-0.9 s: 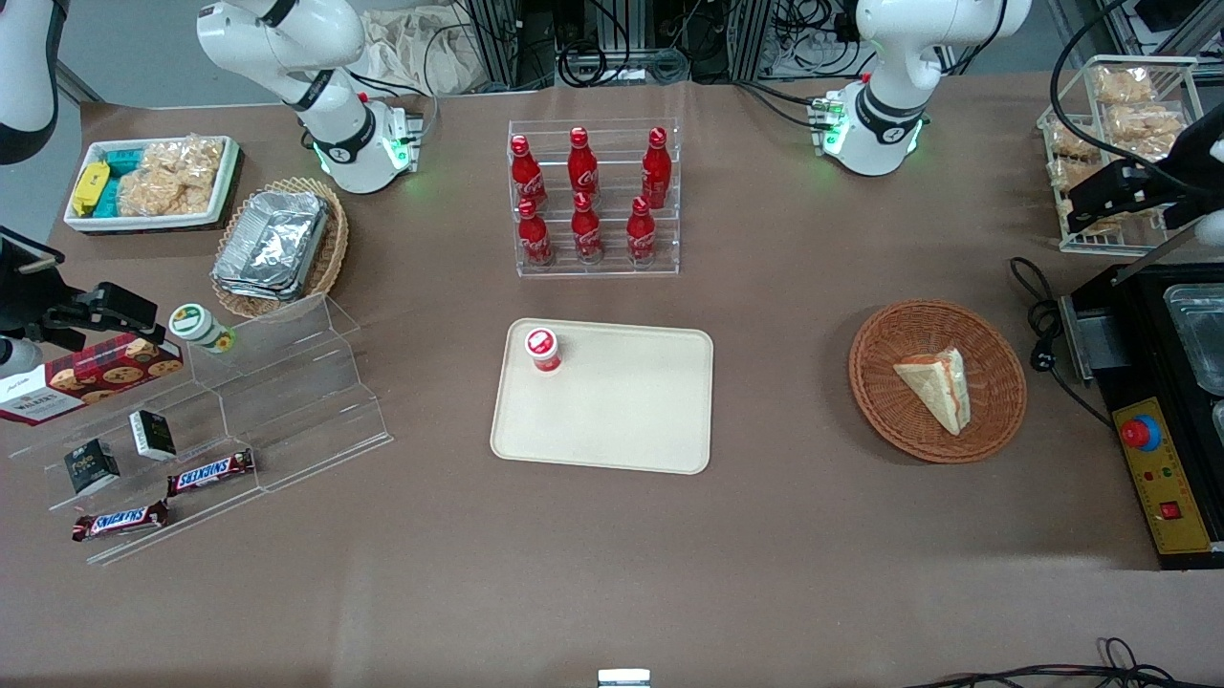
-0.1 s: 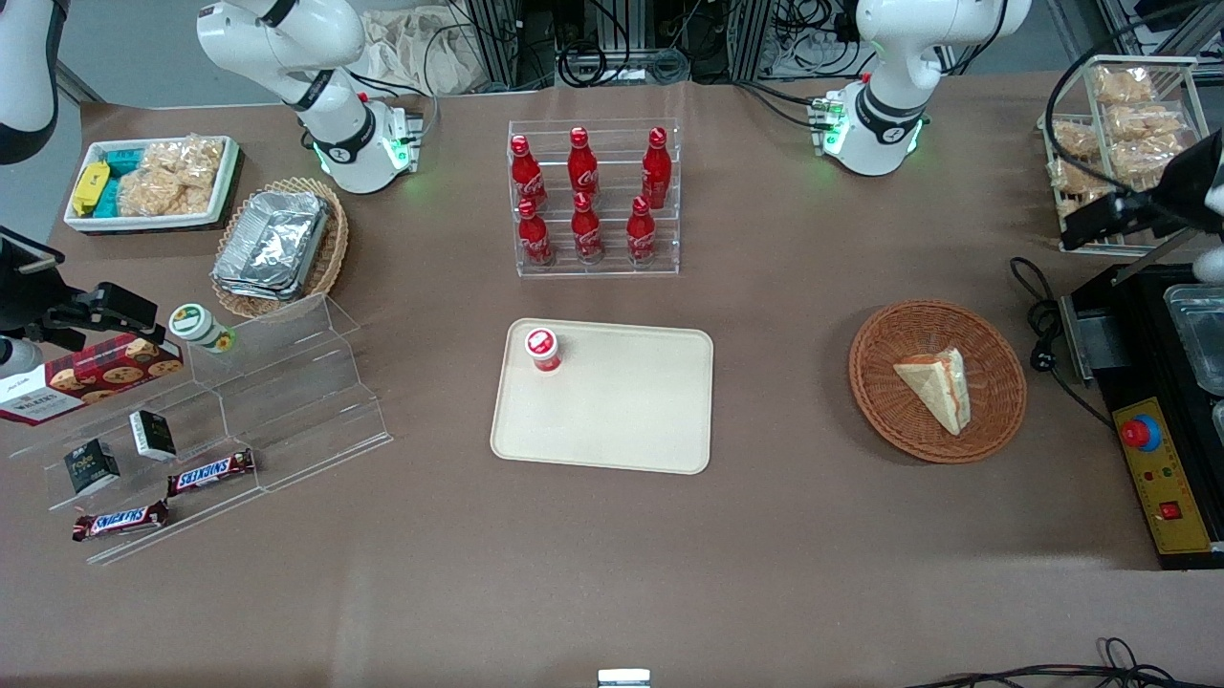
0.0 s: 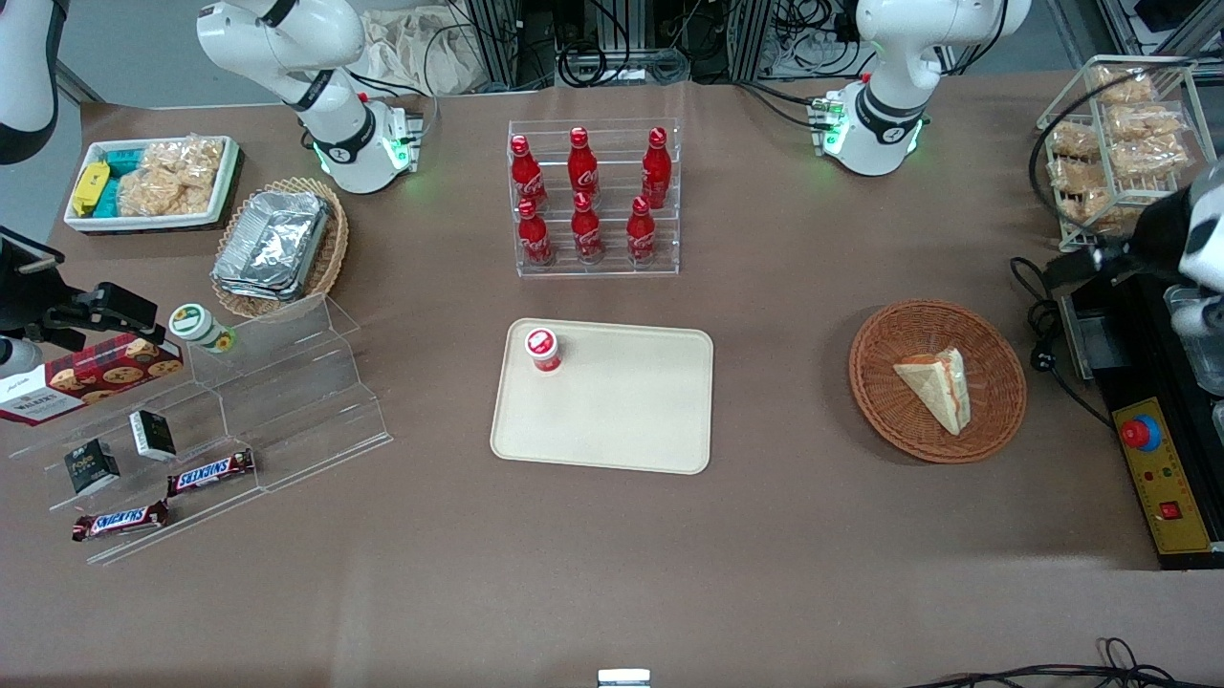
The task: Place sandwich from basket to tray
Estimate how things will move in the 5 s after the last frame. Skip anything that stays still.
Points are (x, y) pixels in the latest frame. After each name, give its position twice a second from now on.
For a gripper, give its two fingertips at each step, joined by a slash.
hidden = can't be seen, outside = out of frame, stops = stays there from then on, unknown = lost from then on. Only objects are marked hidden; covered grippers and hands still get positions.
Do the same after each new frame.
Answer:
triangular sandwich: (937, 386) (937, 386) (937, 386) (937, 386) (939, 386) (937, 384) (856, 370) (775, 355) (710, 371) (679, 384) (677, 380)
right gripper: (1046, 289)/(1042, 269) (988, 387)/(985, 370) (951, 398)/(953, 377) (924, 404)/(930, 382) (927, 401)/(935, 382) (932, 394)/(940, 378) (848, 377)/(864, 368) (763, 360)/(789, 357) (698, 375)/(724, 375) (668, 388)/(692, 388) (670, 391)/(700, 391)

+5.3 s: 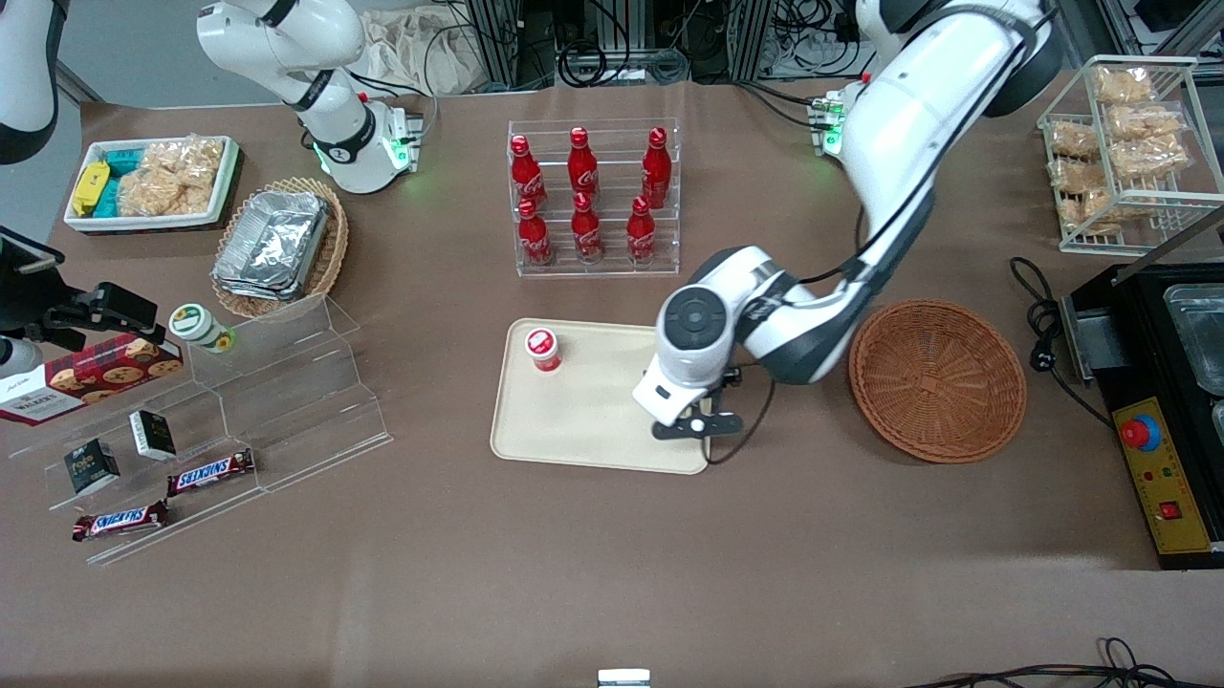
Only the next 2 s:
right gripper: (675, 399)/(712, 399) (806, 416)/(844, 424) (897, 377)/(920, 373) (988, 336)/(995, 322) (1056, 306)/(1052, 283)

